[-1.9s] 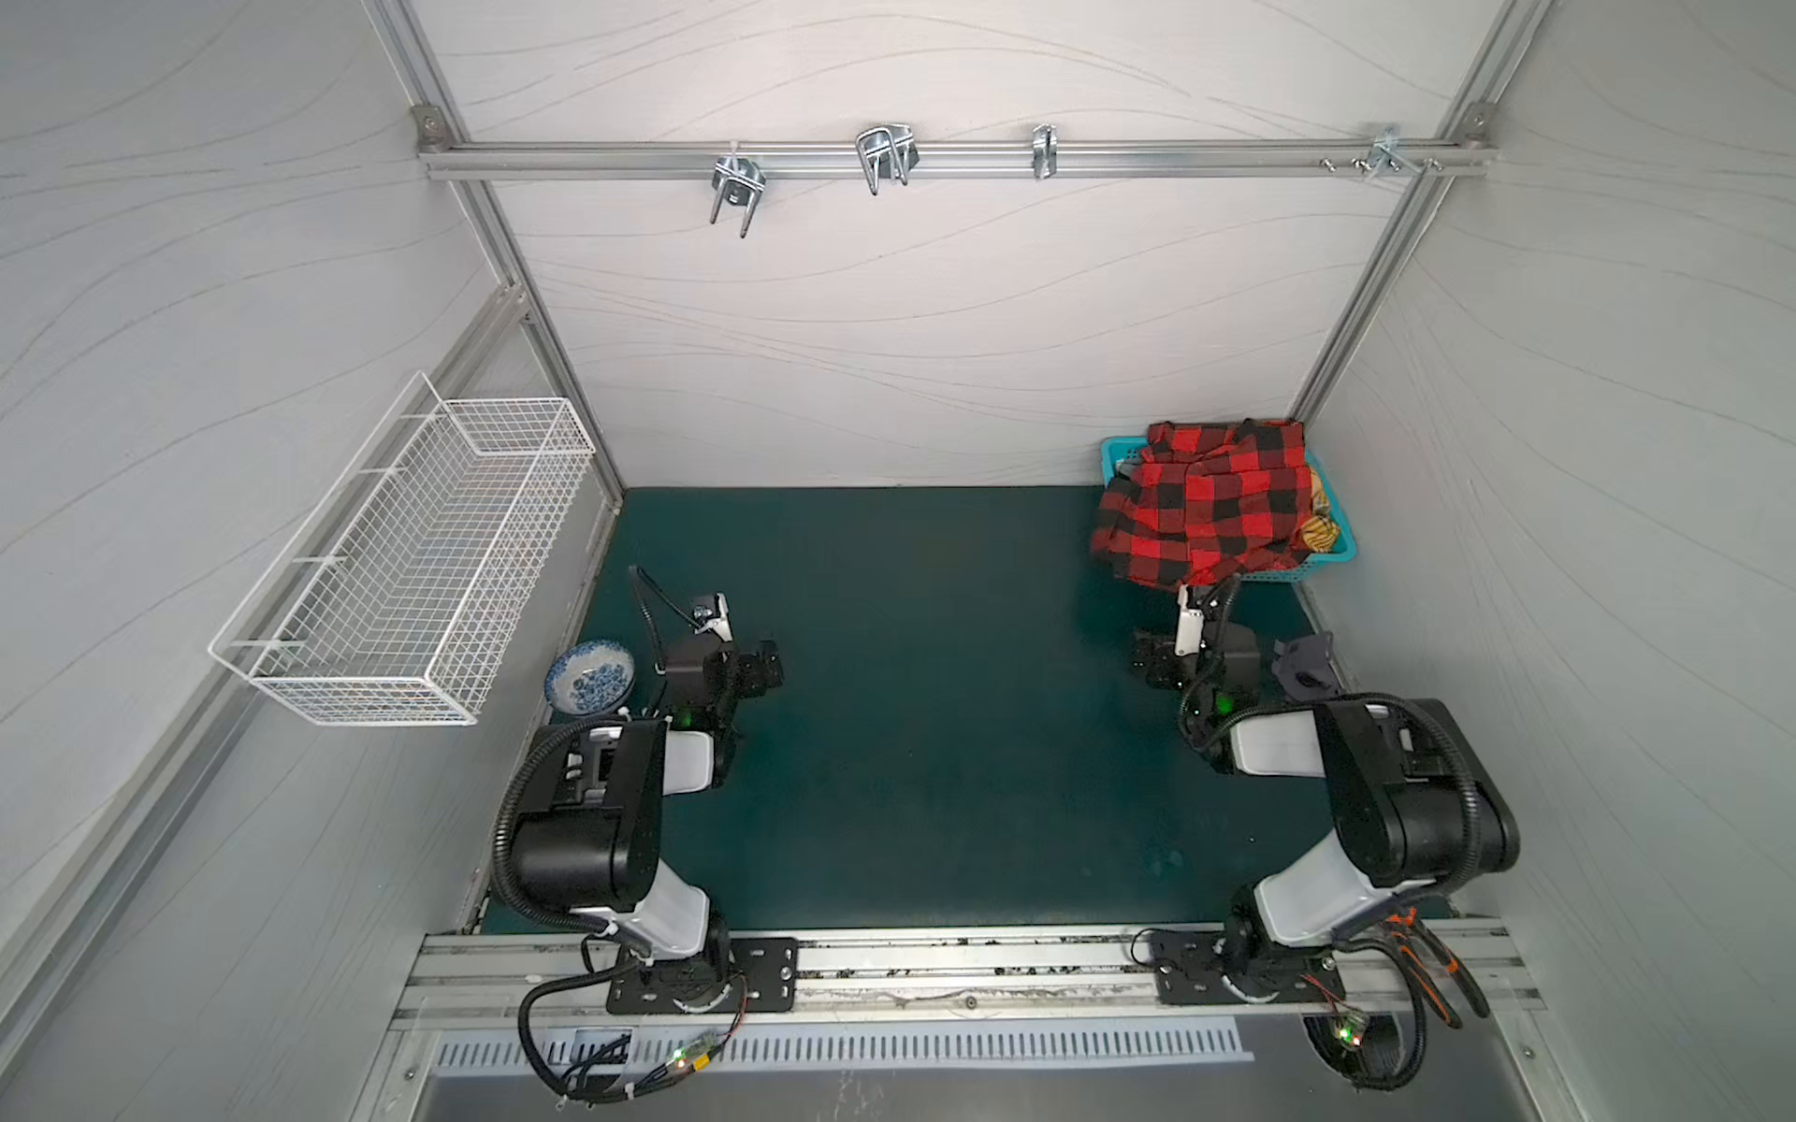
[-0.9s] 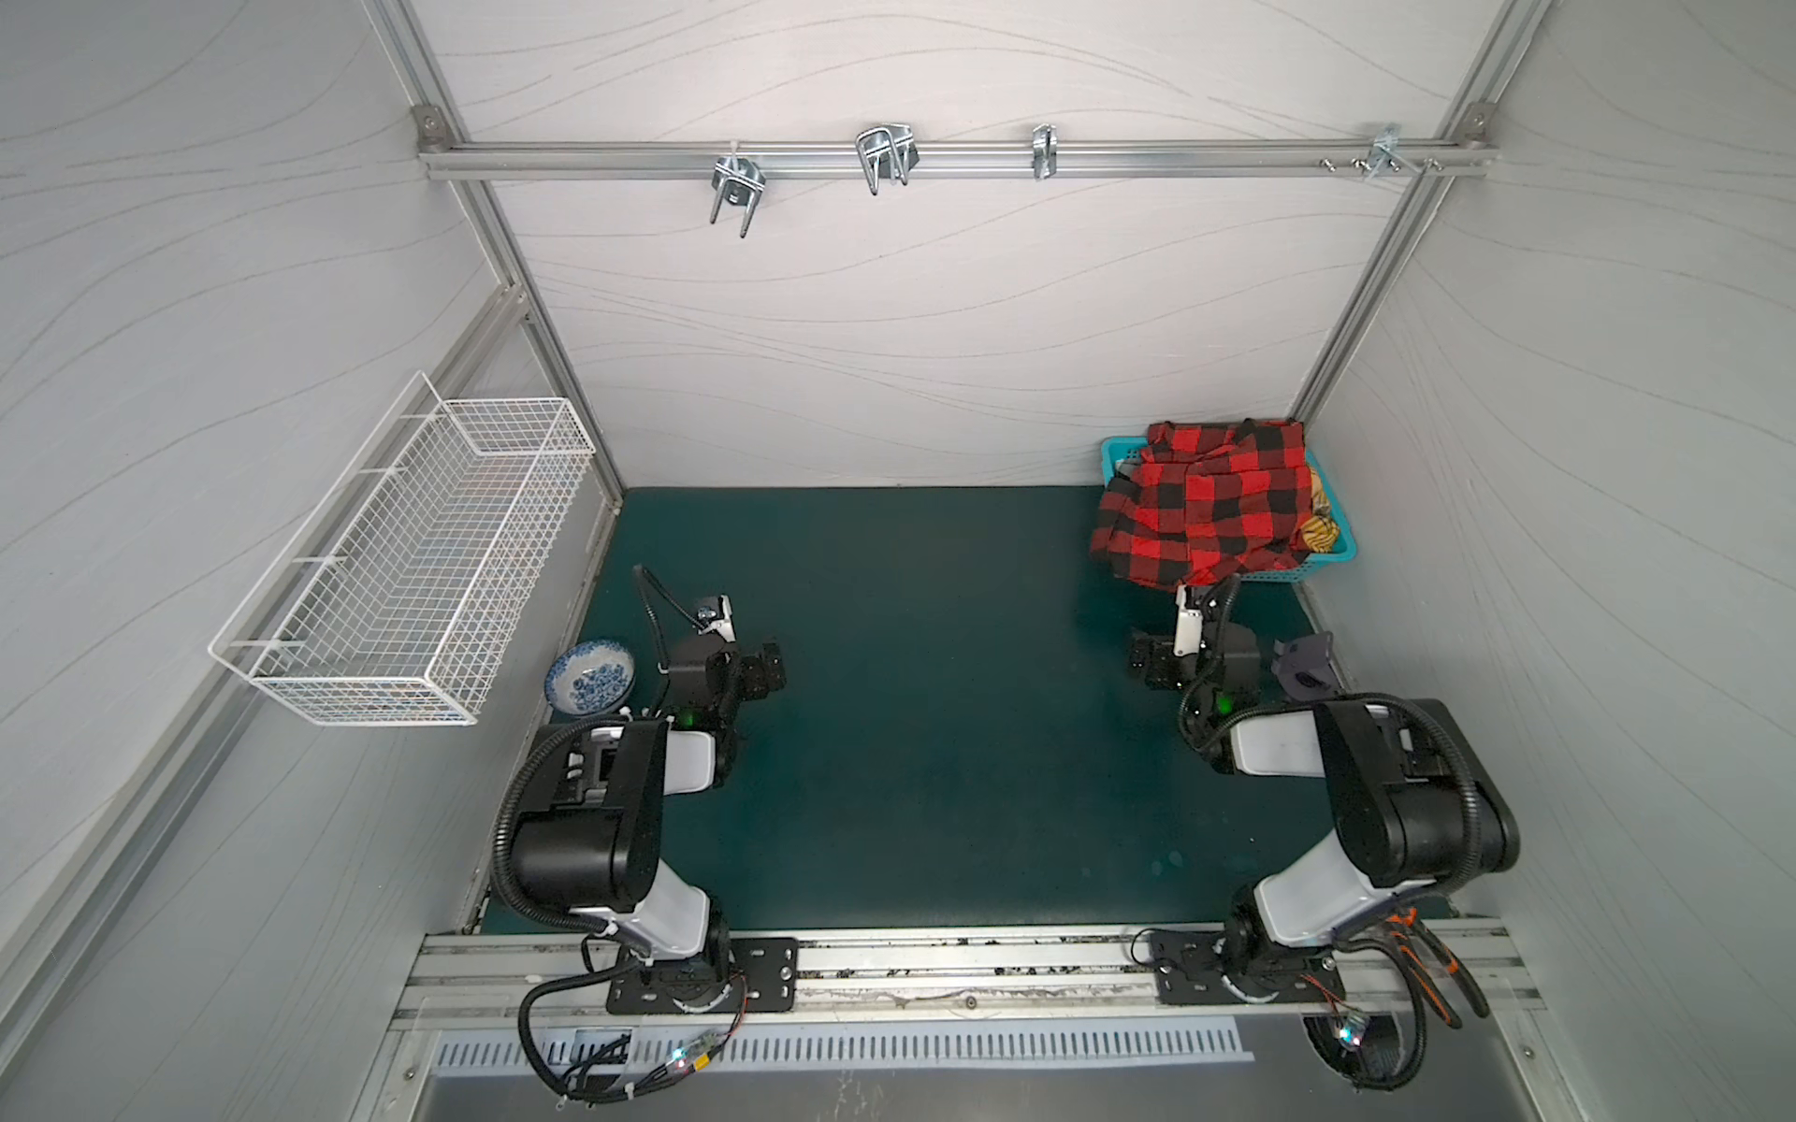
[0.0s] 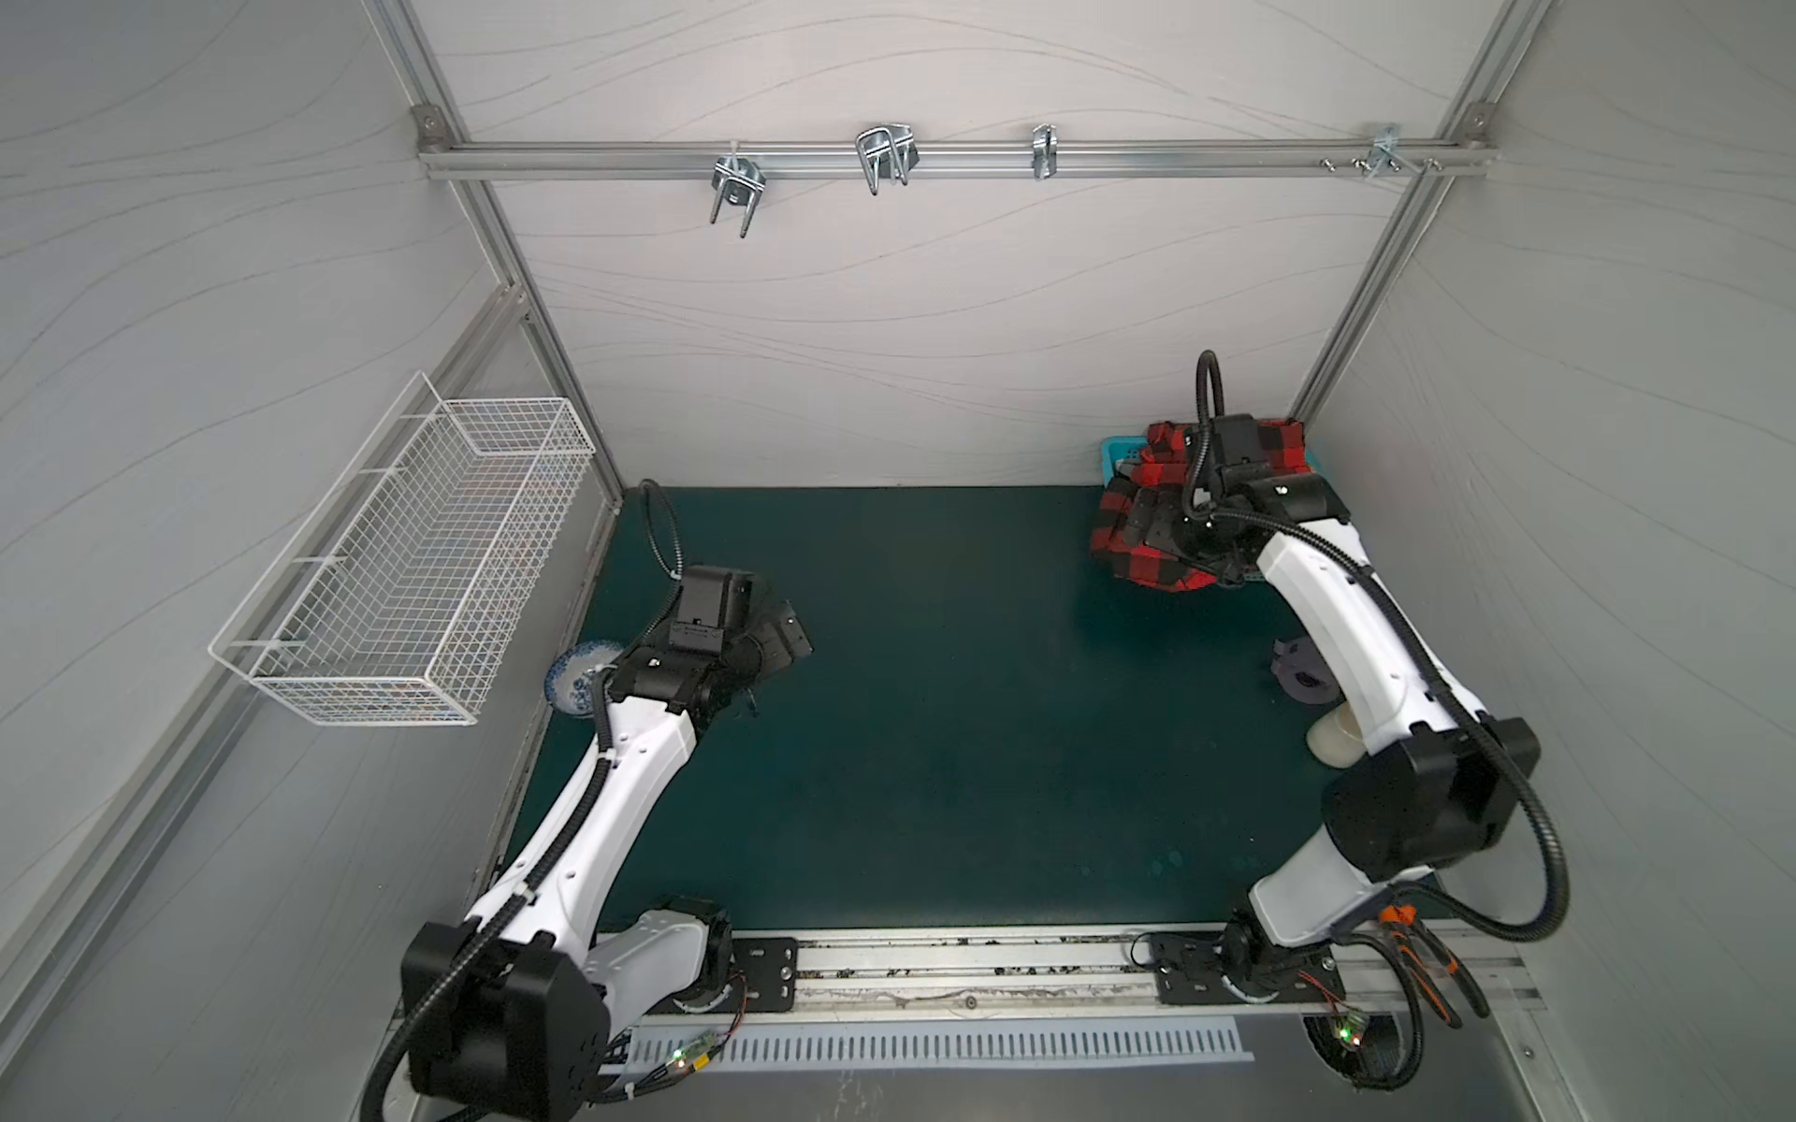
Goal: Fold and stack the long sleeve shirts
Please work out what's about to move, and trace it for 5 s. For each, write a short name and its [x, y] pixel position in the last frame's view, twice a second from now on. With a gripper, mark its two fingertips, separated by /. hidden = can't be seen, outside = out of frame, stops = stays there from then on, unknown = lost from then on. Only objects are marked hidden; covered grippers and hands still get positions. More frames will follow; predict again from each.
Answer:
red and black plaid shirt: [1207, 502] [1207, 502] [1207, 502] [1211, 502] [1152, 471] [1050, 595] [1033, 640] [1033, 640] [1018, 663] [991, 698] [982, 677]
left gripper: [805, 662]/[786, 620] [867, 690]/[850, 651] [869, 692]/[855, 655] [872, 679]/[856, 643] [853, 651]/[833, 615] [814, 696]/[794, 659] [822, 715]/[803, 682] [822, 684]/[805, 653] [817, 675]/[800, 644] [845, 667]/[832, 635] [897, 646]/[897, 622]
right gripper: [1145, 544]/[1156, 511] [1100, 544]/[1111, 516] [1093, 556]/[1114, 537] [1103, 542]/[1114, 532] [1088, 456]/[1092, 445] [976, 656]/[979, 645] [1064, 738]/[1069, 698] [977, 665]/[985, 634] [933, 695]/[937, 679] [984, 757]/[984, 725] [1008, 778]/[1016, 756]

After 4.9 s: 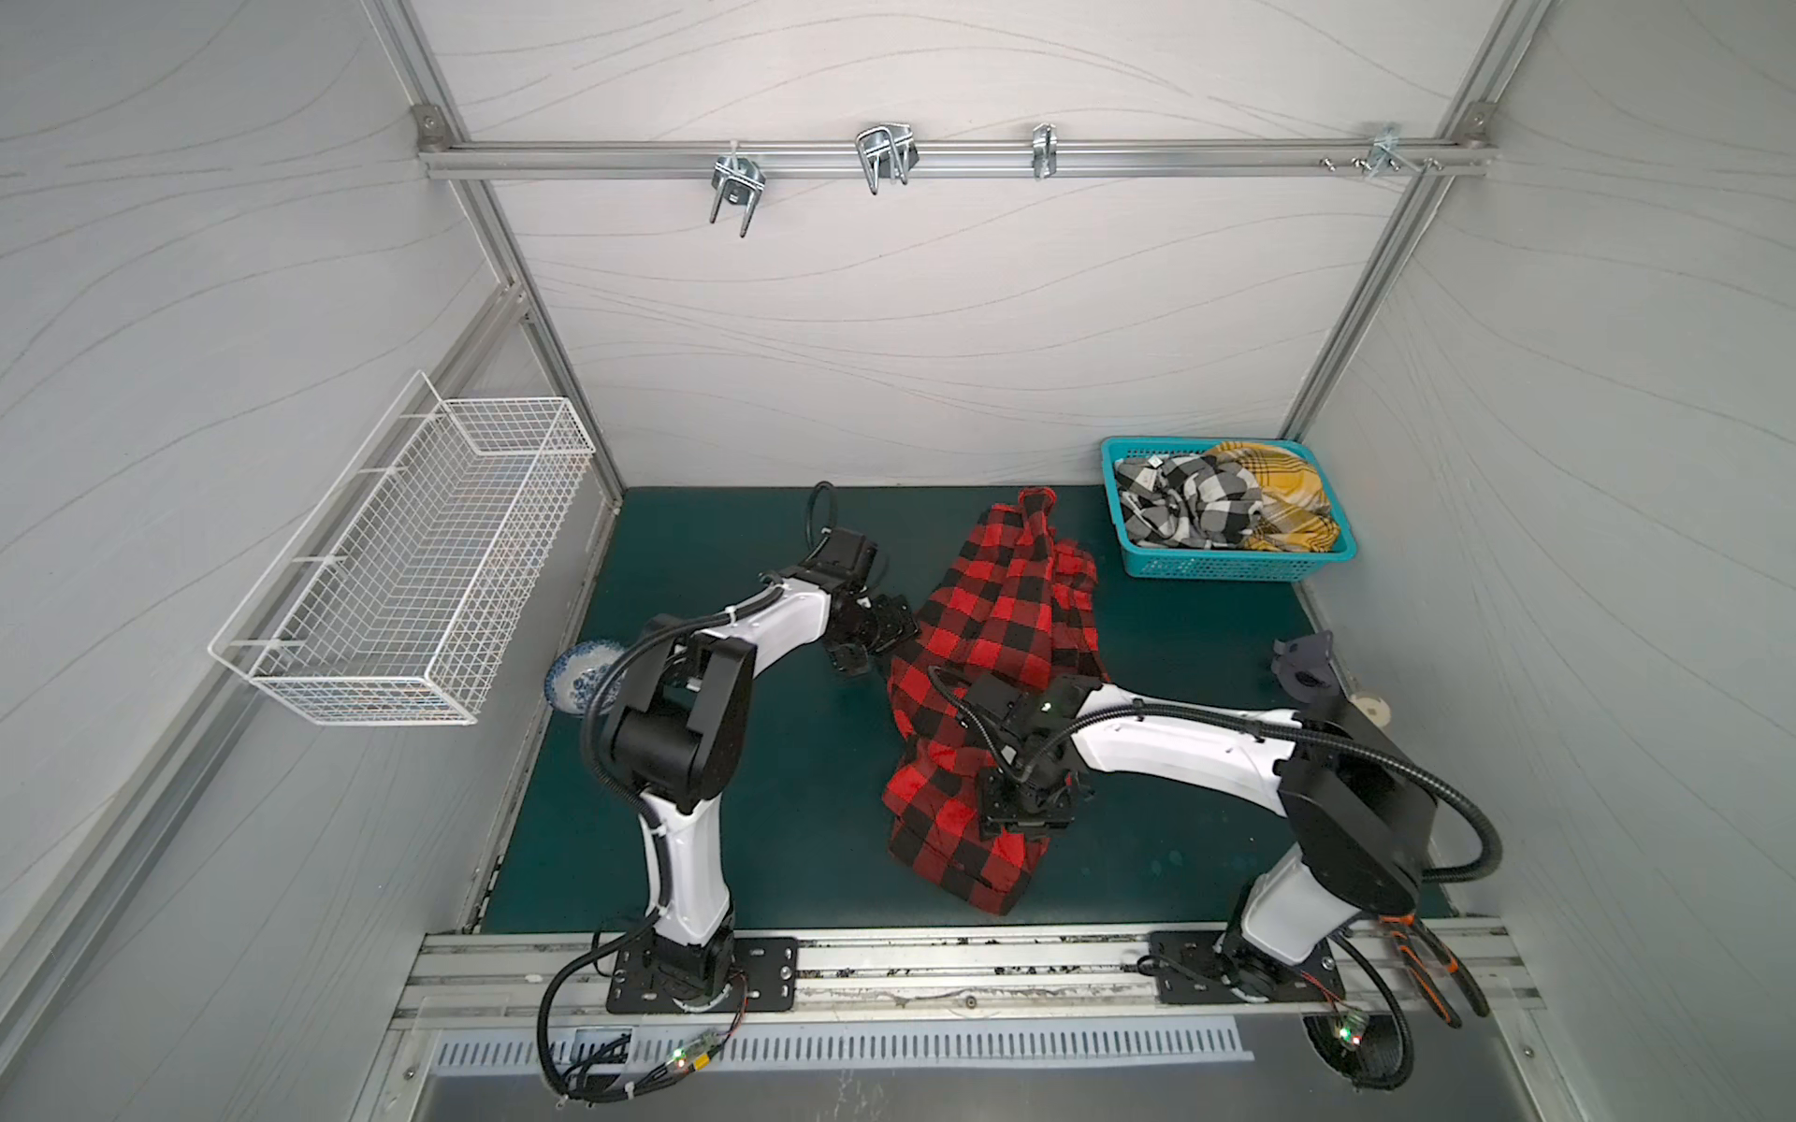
red and black plaid shirt: [991, 698] [957, 616] [924, 586] [902, 583] [913, 587] [951, 614] [971, 631] [971, 631] [978, 581] [973, 581] [958, 631]
left gripper: [909, 645]/[909, 617] [863, 650]/[863, 635] [830, 638]/[823, 617] [804, 655]/[791, 625] [788, 655]/[772, 622] [795, 661]/[780, 627] [809, 661]/[799, 631] [812, 638]/[807, 622] [761, 541]/[758, 533] [749, 556]/[746, 548] [780, 655]/[777, 647]
right gripper: [991, 827]/[999, 802] [1055, 641]/[1061, 629] [1058, 658]/[1063, 631] [1032, 669]/[1037, 642] [1061, 667]/[1064, 650] [1116, 695]/[1119, 683] [1128, 734]/[1132, 713] [1125, 737]/[1129, 719] [1163, 588]/[1165, 577] [1156, 545]/[1157, 534] [1108, 644]/[1112, 627]

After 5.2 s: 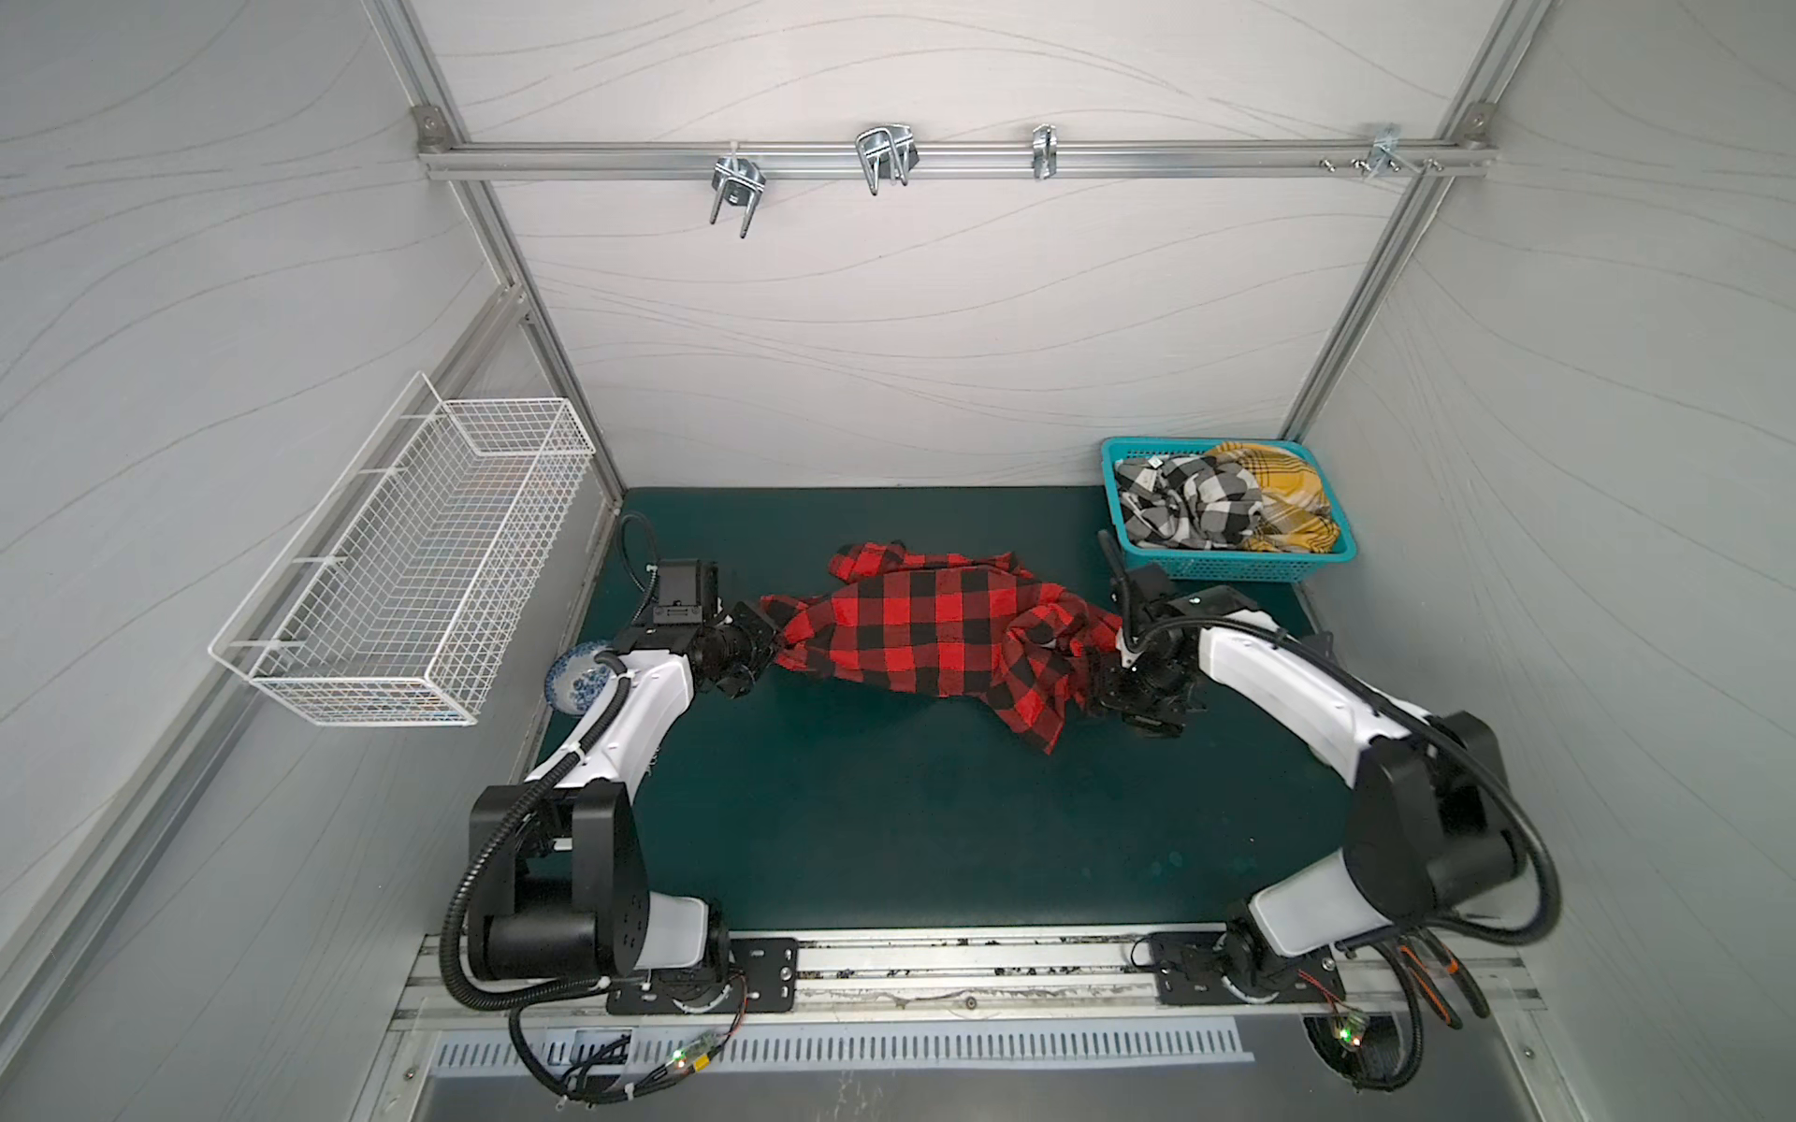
left gripper: [780, 645]/[777, 637] [780, 634]/[777, 626] [782, 635]/[780, 626] [789, 638]/[787, 630] [792, 644]/[790, 636] [795, 650]/[793, 642] [793, 649]/[790, 641] [784, 648]/[781, 640] [766, 626]/[763, 618] [774, 720]/[772, 712] [772, 712]/[769, 704]
right gripper: [1100, 704]/[1106, 673] [1083, 698]/[1086, 673] [1083, 695]/[1085, 678] [1072, 706]/[1072, 687] [1032, 702]/[1029, 677] [992, 698]/[986, 667] [977, 685]/[967, 655] [982, 672]/[975, 658] [1150, 646]/[1149, 635] [1110, 708]/[1110, 683] [1046, 685]/[1046, 658]

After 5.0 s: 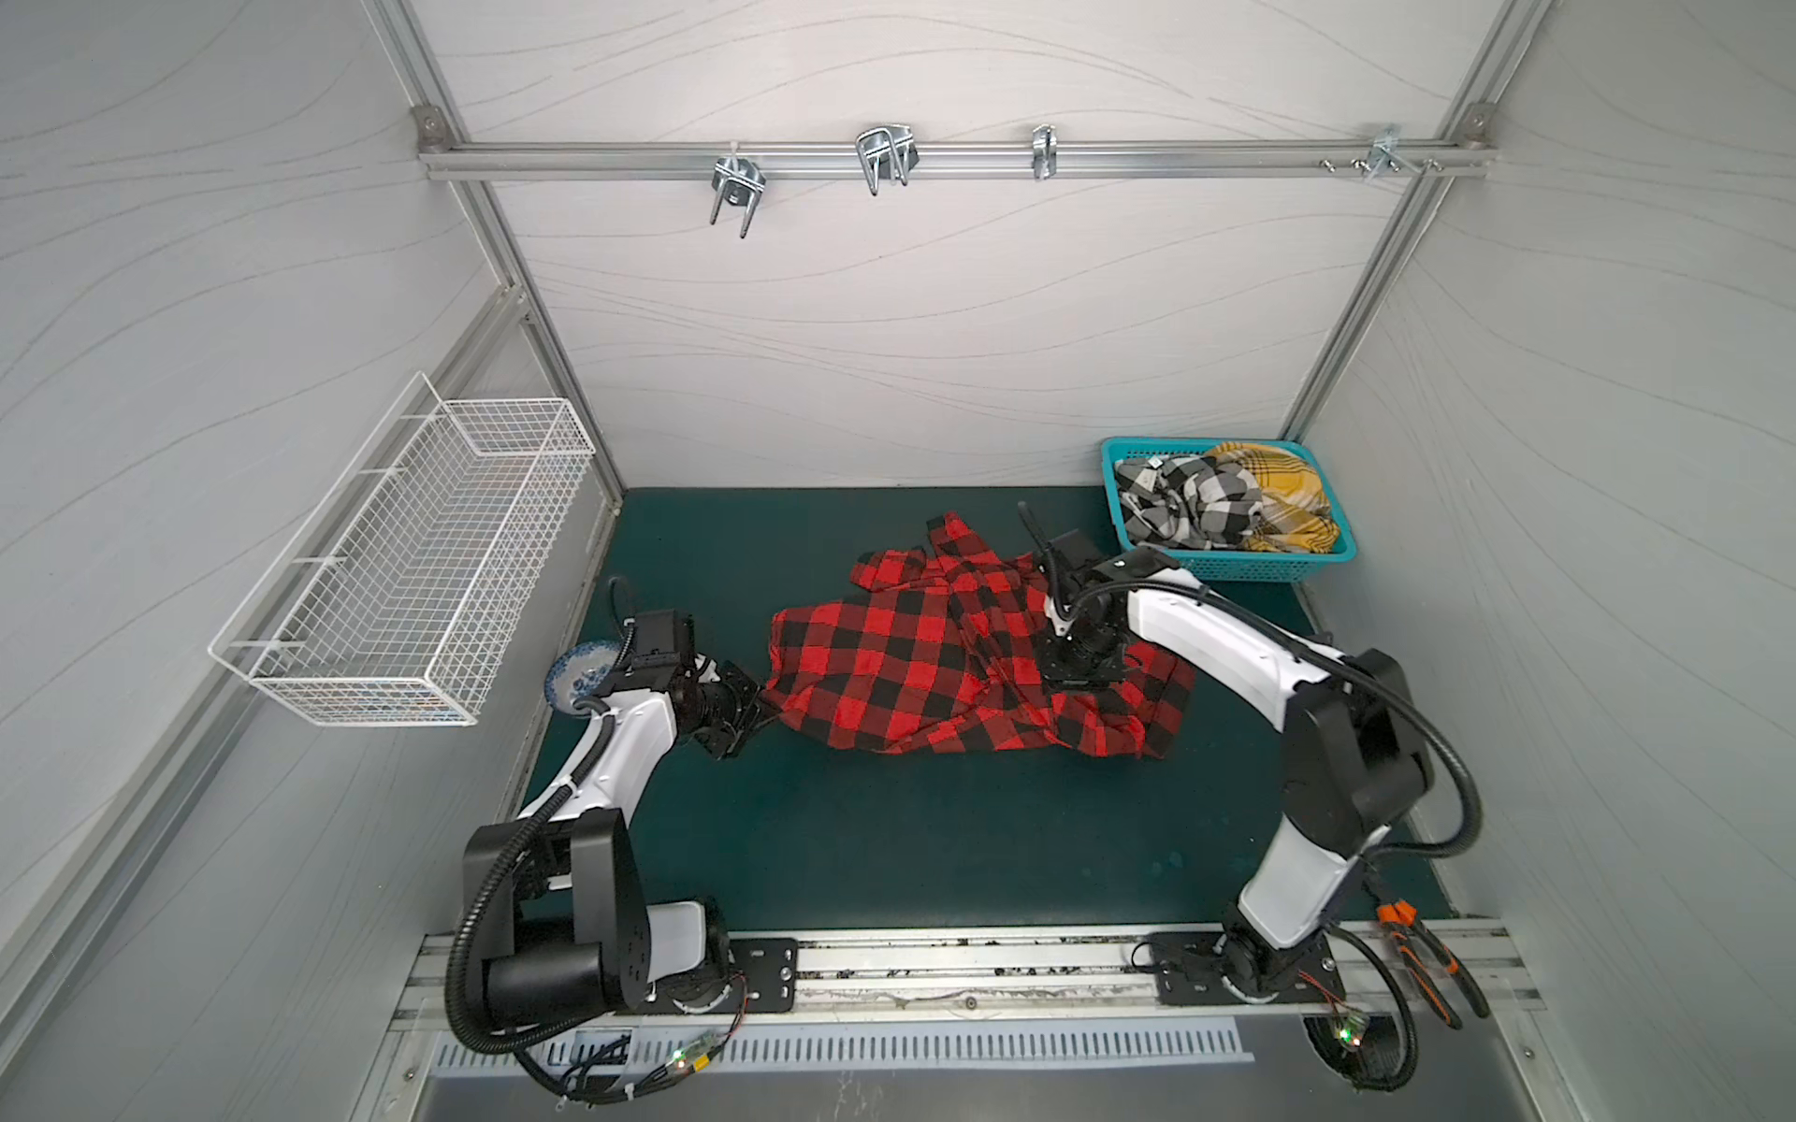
red and black plaid shirt: [968, 659] [968, 659] [966, 657] [964, 655] [962, 654] [964, 655] [965, 656] [983, 536] [965, 557] [939, 637] [947, 638]
left gripper: [772, 712]/[769, 704] [772, 710]/[769, 701] [768, 697]/[765, 688] [764, 683]/[761, 675] [760, 670]/[758, 662] [762, 670]/[759, 662] [763, 670]/[760, 662] [741, 528]/[738, 520] [746, 592]/[743, 584] [776, 751]/[773, 743] [770, 725]/[768, 716]
right gripper: [1047, 684]/[1047, 656] [1033, 698]/[1036, 676] [1029, 721]/[1024, 695] [1025, 743]/[1013, 713] [1021, 766]/[1002, 732] [991, 753]/[979, 729] [960, 741]/[957, 726] [1114, 472]/[1113, 460] [1149, 563]/[1149, 552] [1131, 723]/[1131, 712] [1138, 727]/[1138, 716]

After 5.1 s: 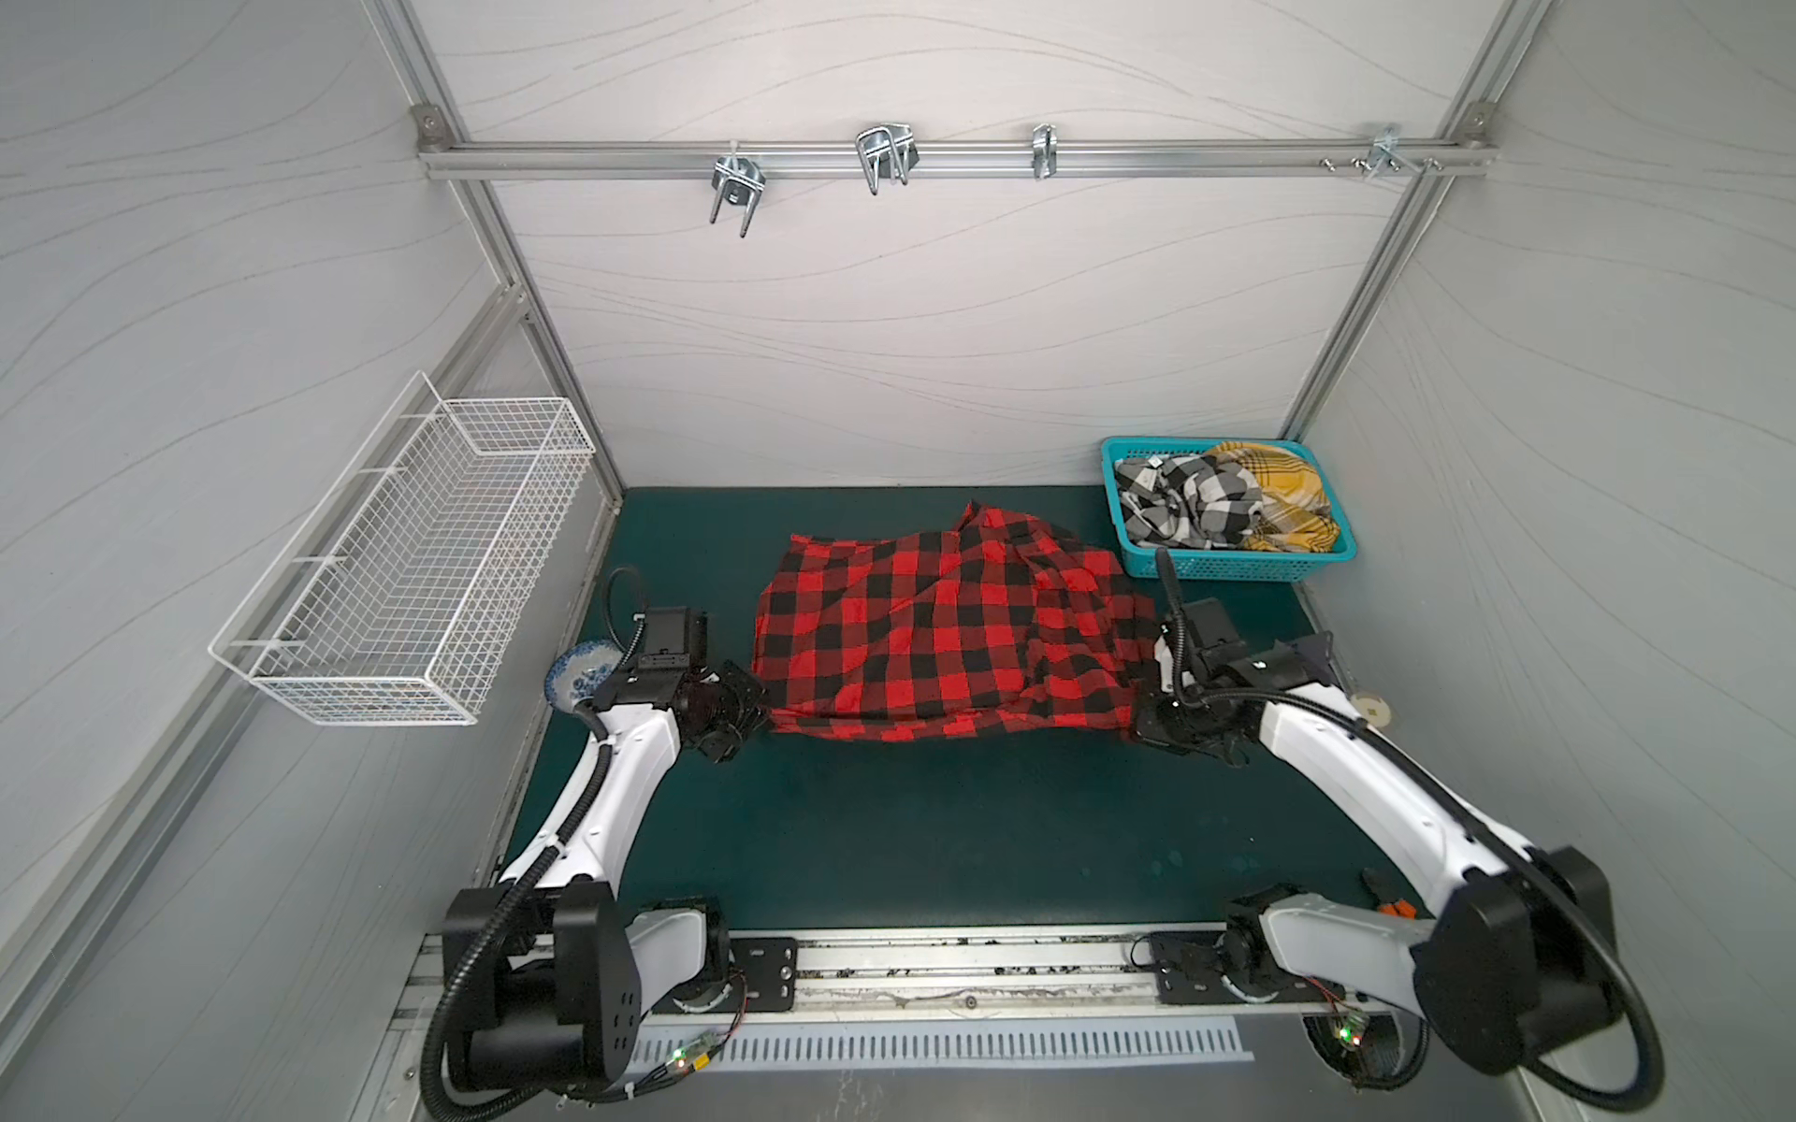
red and black plaid shirt: [948, 637] [954, 541] [967, 527] [950, 658] stops
left gripper: [769, 718]/[766, 710] [760, 482]/[758, 474] [733, 574]/[730, 565] [771, 757]/[771, 741] [769, 722]/[776, 694] [776, 688]/[782, 657] [780, 731]/[796, 700] [782, 746]/[799, 723] [786, 746]/[797, 735] [786, 746]/[797, 735] [794, 732]/[808, 710]
right gripper: [1139, 726]/[1139, 715] [1142, 457]/[1142, 446] [1184, 534]/[1184, 523] [1153, 709]/[1154, 695] [1144, 707]/[1149, 684] [1129, 657]/[1134, 630] [1038, 589]/[1050, 563] [1026, 553]/[1034, 541] [1044, 505]/[1050, 496] [1058, 485]/[1061, 474] [904, 741]/[892, 704]

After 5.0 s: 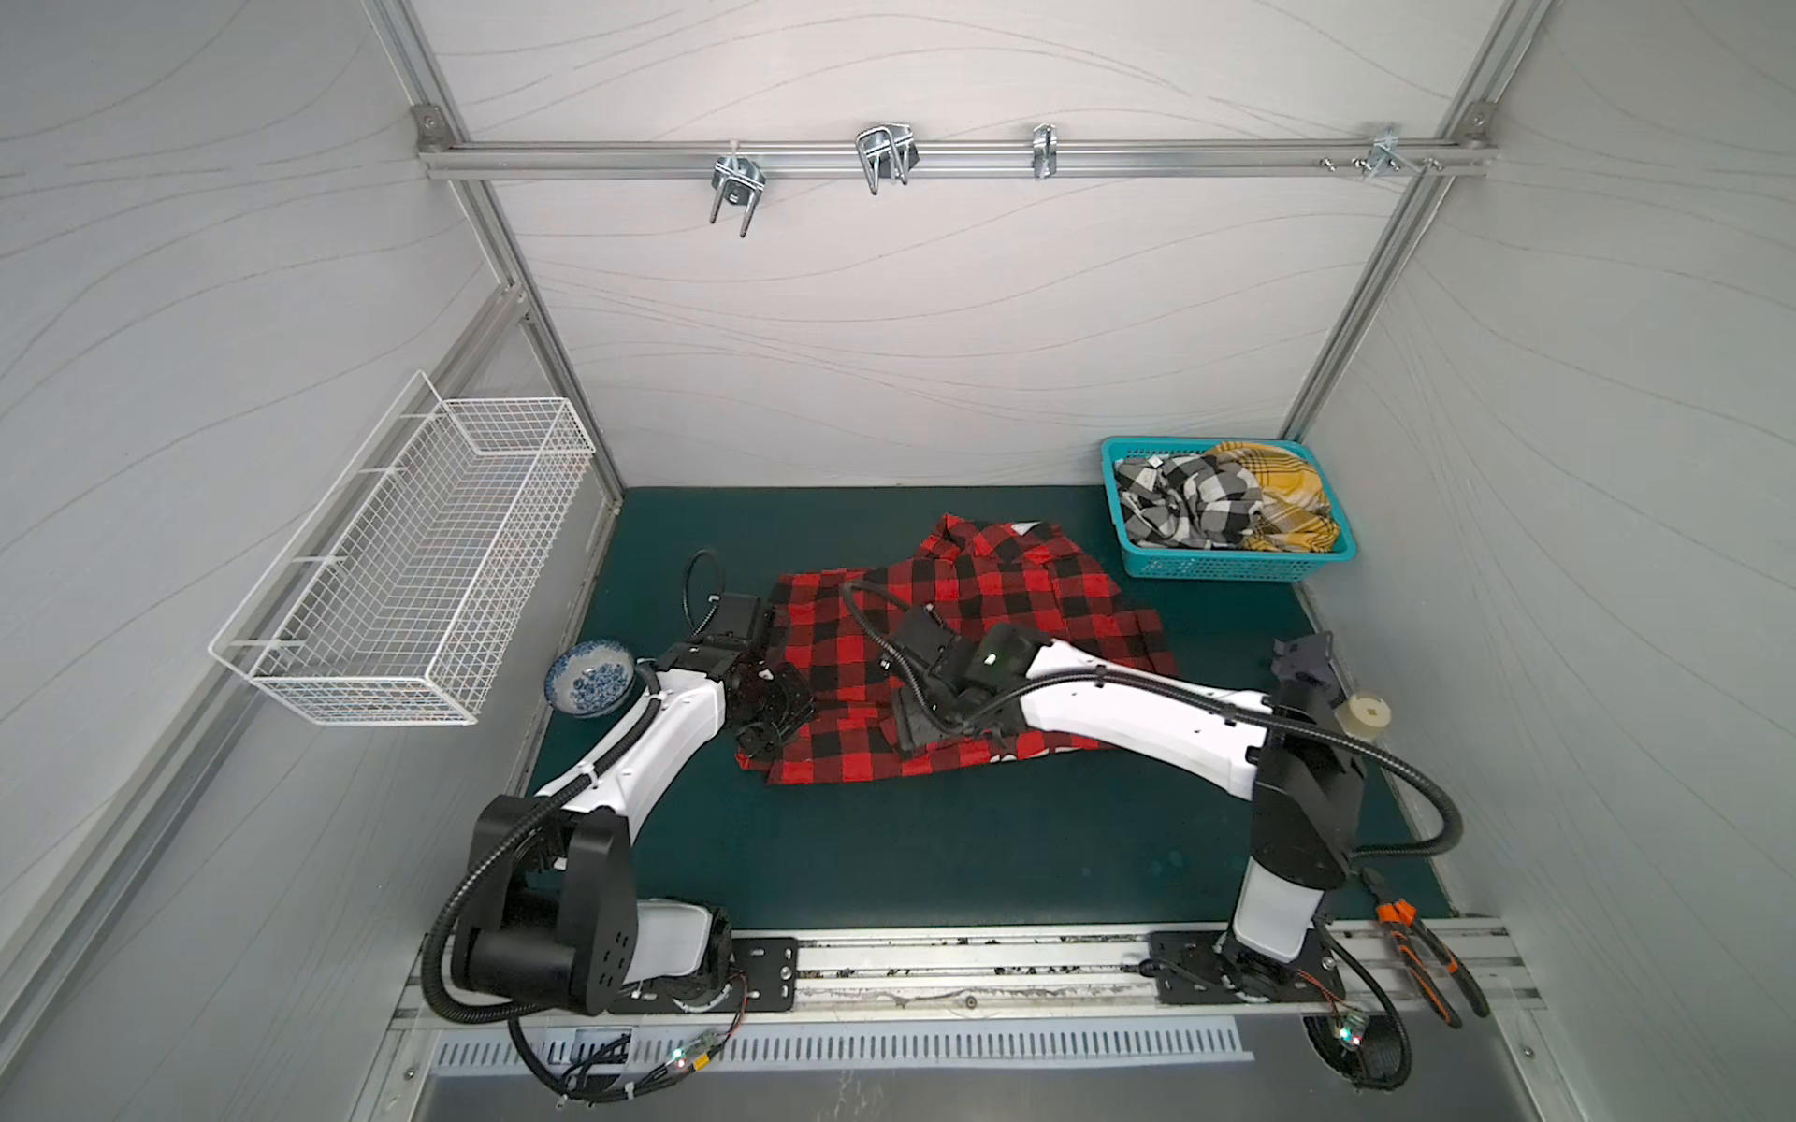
left gripper: [794, 732]/[808, 710] [864, 746]/[881, 721] [894, 742]/[911, 719] [915, 707]/[920, 696] [841, 654]/[841, 643] [828, 685]/[828, 674] [812, 672]/[812, 660] [772, 744]/[785, 719] [764, 744]/[780, 721] [761, 732]/[782, 706] [785, 715]/[809, 687]
right gripper: [904, 741]/[892, 704] [1046, 722]/[1049, 690] [1091, 745]/[1094, 714] [1103, 752]/[1106, 724] [1098, 699]/[1103, 674] [1110, 709]/[1113, 691] [1127, 707]/[1130, 690] [1107, 723]/[1110, 706] [1098, 724]/[1101, 707] [1107, 746]/[1109, 718] [1098, 722]/[1107, 690]

